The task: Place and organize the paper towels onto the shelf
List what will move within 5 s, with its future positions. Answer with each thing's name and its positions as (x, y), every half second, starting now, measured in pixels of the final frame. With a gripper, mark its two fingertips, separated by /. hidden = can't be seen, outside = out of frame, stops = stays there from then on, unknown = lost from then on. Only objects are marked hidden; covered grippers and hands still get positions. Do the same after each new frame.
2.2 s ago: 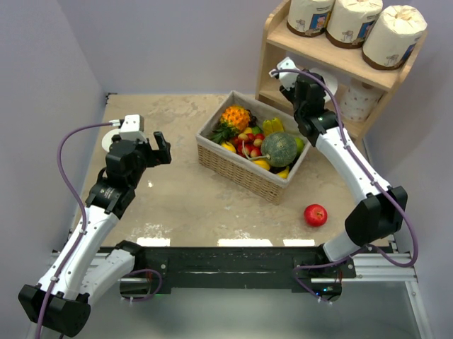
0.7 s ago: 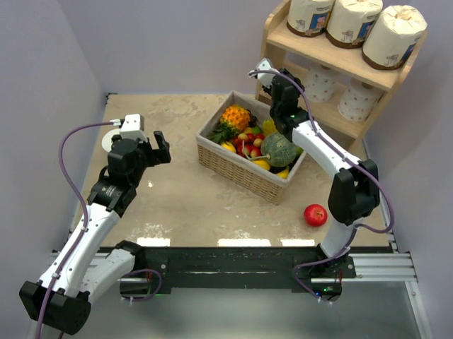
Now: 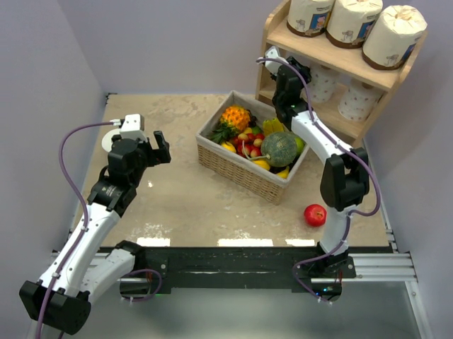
white dotted paper towel roll: (321, 83) (326, 86) (329, 88) stops
white dotted paper towel roll: (120, 148) (120, 148) (120, 148) (120, 148) (120, 148) (120, 148) (121, 148) (126, 151) (143, 166) (169, 181) (182, 182)
robot's left gripper: (141, 145)/(167, 143) (141, 146)/(167, 143) (137, 148)/(163, 145) (120, 138)/(146, 131) (110, 139)/(134, 134) (115, 134)/(136, 131) (120, 138)/(136, 136) (123, 140)/(134, 139) (142, 152)/(152, 152) (167, 169)/(180, 171) (150, 154)/(170, 152)
robot's right gripper: (300, 73)/(308, 67) (308, 84)/(317, 79) (303, 89)/(316, 84) (279, 107)/(293, 102) (269, 115)/(283, 110) (270, 116)/(284, 112) (270, 117)/(285, 113) (270, 119)/(285, 115) (271, 118)/(286, 114) (270, 121)/(285, 116) (234, 138)/(248, 131)

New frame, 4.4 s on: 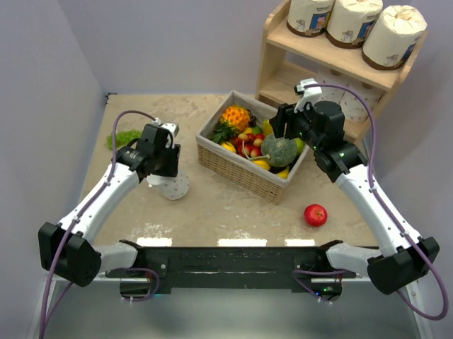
white dotted paper towel roll: (168, 181) (181, 182) (187, 182) (187, 182) (187, 182) (187, 182) (187, 182) (190, 163) (223, 122) (284, 85) (288, 81)
robot's left gripper: (165, 170)/(177, 171) (155, 156)/(175, 155) (110, 172)/(132, 158) (97, 170)/(119, 152) (96, 171)/(117, 152) (95, 170)/(116, 152) (95, 170)/(116, 152) (98, 168)/(119, 150) (103, 163)/(125, 147) (106, 161)/(128, 145) (107, 161)/(129, 145)
robot's right gripper: (270, 120)/(286, 116) (240, 135)/(254, 129) (178, 169)/(190, 159) (170, 185)/(181, 175) (173, 185)/(185, 175) (171, 187)/(183, 175) (174, 188)/(184, 177) (176, 183)/(182, 175) (201, 125)/(208, 115) (267, 92)/(274, 84) (273, 89)/(280, 80)

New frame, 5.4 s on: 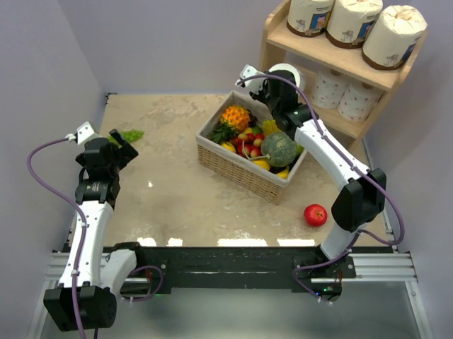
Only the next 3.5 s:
robot's left gripper: (107, 161)/(129, 146) (107, 162)/(129, 146) (107, 162)/(129, 146) (111, 159)/(133, 145) (145, 147)/(168, 145) (171, 144)/(191, 157) (167, 143)/(187, 156) (164, 143)/(185, 154)
robot's right gripper: (272, 90)/(278, 82) (274, 89)/(280, 80) (274, 87)/(284, 73) (275, 85)/(288, 67) (243, 99)/(266, 77) (246, 152)/(271, 141) (261, 148)/(287, 145) (262, 146)/(289, 144)

